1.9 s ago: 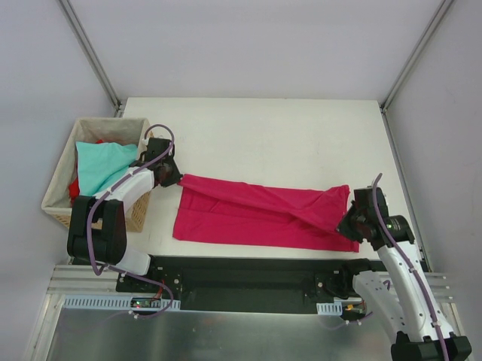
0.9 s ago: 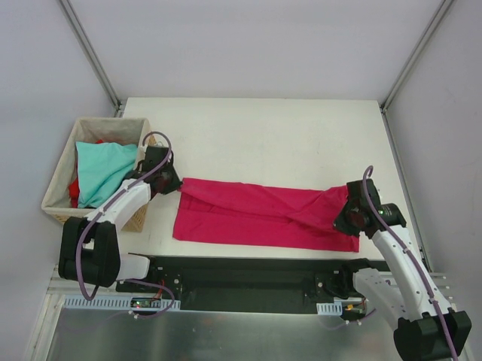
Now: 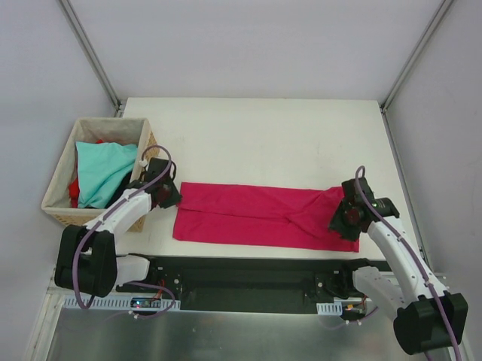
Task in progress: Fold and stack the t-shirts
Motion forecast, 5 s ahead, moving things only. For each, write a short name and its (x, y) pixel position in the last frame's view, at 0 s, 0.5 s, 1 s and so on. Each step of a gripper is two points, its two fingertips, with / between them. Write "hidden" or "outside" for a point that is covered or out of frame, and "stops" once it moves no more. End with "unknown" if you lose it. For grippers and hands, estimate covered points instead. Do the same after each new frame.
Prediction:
robot's left gripper: (176, 201)/(179, 199) (174, 182)/(196, 172) (191, 194)/(212, 185) (190, 195)/(212, 186) (190, 195)/(212, 186) (190, 195)/(212, 186) (191, 197)/(212, 189) (191, 198)/(213, 191) (205, 182)/(227, 176) (202, 187)/(222, 178) (194, 190)/(212, 180)
robot's right gripper: (330, 230)/(341, 236) (313, 198)/(337, 207) (299, 210)/(317, 214) (302, 212)/(303, 212) (293, 220)/(293, 220) (277, 238)/(299, 237) (288, 213)/(304, 215) (291, 230)/(292, 230) (311, 176)/(322, 180) (338, 188)/(350, 195) (339, 196)/(341, 197)

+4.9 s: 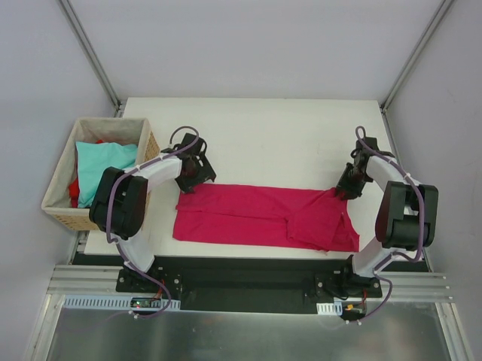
crimson t-shirt: (266, 217) (266, 217) (265, 217) (264, 217) (264, 217) (263, 216) (262, 216) (261, 215) (261, 215) (261, 203) (258, 197)
robot's left gripper: (195, 190)/(212, 180) (192, 190)/(209, 179) (191, 189)/(208, 178) (190, 189)/(208, 178) (190, 189)/(207, 178) (188, 189)/(205, 177) (189, 188)/(208, 178) (208, 154)/(229, 159) (210, 197)/(230, 201) (210, 200)/(231, 200) (222, 225)/(245, 224)
robot's right gripper: (337, 195)/(342, 198) (345, 200)/(345, 200) (337, 198)/(350, 204) (341, 195)/(349, 200) (342, 198)/(348, 201) (349, 199)/(349, 199) (343, 186)/(348, 189) (314, 191)/(333, 210) (309, 204)/(327, 224) (299, 176)/(319, 190) (285, 146)/(304, 157)

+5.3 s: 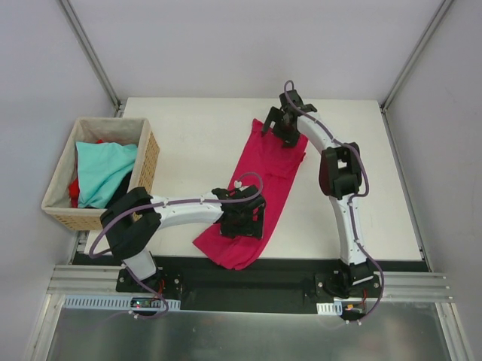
crimson t-shirt: (256, 194) (255, 187) stops
robot's left gripper: (234, 236)/(258, 237) (251, 227)/(275, 224) (246, 229)/(270, 224) (238, 201)/(263, 200) (246, 218)/(270, 220) (246, 241)/(269, 240) (248, 246)/(273, 244) (203, 227)/(222, 222) (211, 242)/(227, 237) (217, 249)/(230, 244) (218, 250)/(226, 247)
robot's right gripper: (264, 137)/(283, 146) (254, 121)/(270, 132) (251, 118)/(267, 128) (275, 88)/(297, 96) (303, 175)/(328, 183) (302, 212)/(325, 220) (298, 220)/(321, 228) (288, 239)/(306, 247) (275, 247)/(293, 253) (278, 249)/(288, 253) (278, 251)/(285, 254)

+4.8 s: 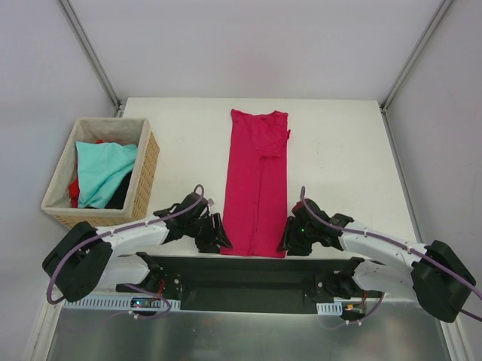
crimson t-shirt: (256, 184) (256, 184) (256, 184) (258, 177) (258, 164) (258, 158) stops
robot's left gripper: (220, 251)/(230, 246) (220, 250)/(223, 249) (223, 249)/(223, 249) (227, 229)/(227, 229) (232, 181)/(232, 181) (230, 161)/(231, 161) (232, 156)/(232, 156) (232, 154)/(233, 153) (214, 137)/(237, 133) (210, 188)/(226, 184) (219, 195)/(229, 191)
robot's right gripper: (277, 250)/(287, 253) (281, 254)/(282, 254) (282, 253)/(282, 253) (285, 233)/(285, 233) (284, 195)/(284, 195) (284, 179)/(284, 179) (283, 166)/(283, 166) (283, 164)/(283, 164) (279, 140)/(295, 150) (279, 198)/(293, 204) (277, 199)/(289, 204)

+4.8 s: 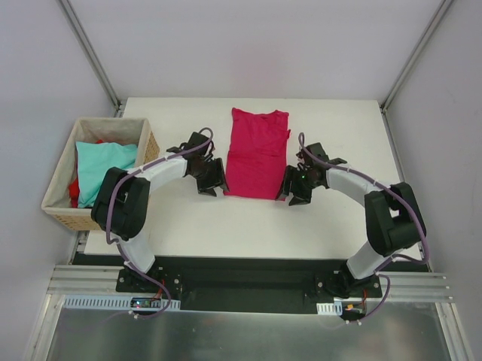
crimson t-shirt: (257, 155) (257, 155) (257, 155) (258, 173) (258, 186) (258, 170) (259, 168) (257, 164) (255, 159) stops
robot's left gripper: (218, 194)/(229, 190) (221, 195)/(229, 192) (225, 192)/(225, 192) (223, 213)/(223, 213) (220, 228)/(220, 228) (221, 178)/(221, 178) (225, 152)/(225, 152) (225, 136)/(225, 136) (218, 130)/(236, 122) (216, 128)/(237, 122) (199, 178)/(223, 175)
robot's right gripper: (276, 199)/(289, 203) (278, 200)/(287, 204) (282, 200)/(282, 200) (288, 214)/(288, 214) (293, 234)/(293, 234) (296, 188)/(296, 188) (294, 164)/(294, 164) (290, 147)/(290, 147) (282, 133)/(294, 137) (272, 136)/(285, 141) (269, 174)/(291, 179)

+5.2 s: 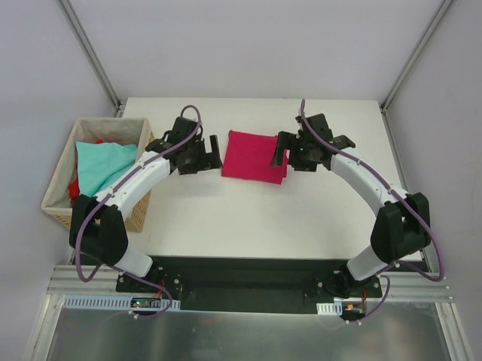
crimson t-shirt: (255, 157) (255, 157) (255, 157) (255, 157) (255, 157) (256, 157) (257, 157) (257, 157) (282, 161) (315, 166) (332, 168)
robot's left gripper: (197, 170)/(221, 166) (191, 161)/(214, 154) (182, 177)/(205, 169) (177, 175)/(200, 167) (176, 176)/(199, 167) (176, 178)/(199, 169) (175, 178)/(198, 168) (174, 176)/(197, 166) (172, 169)/(195, 161) (172, 164)/(196, 157) (172, 160)/(196, 152)
robot's right gripper: (271, 164)/(294, 169) (267, 147)/(290, 152) (247, 130)/(270, 138) (250, 146)/(274, 149) (278, 149)/(298, 155) (275, 155)/(291, 161) (277, 159)/(288, 164) (283, 161)/(284, 162) (307, 163)/(307, 163) (344, 168)/(344, 168) (372, 177)/(372, 177)

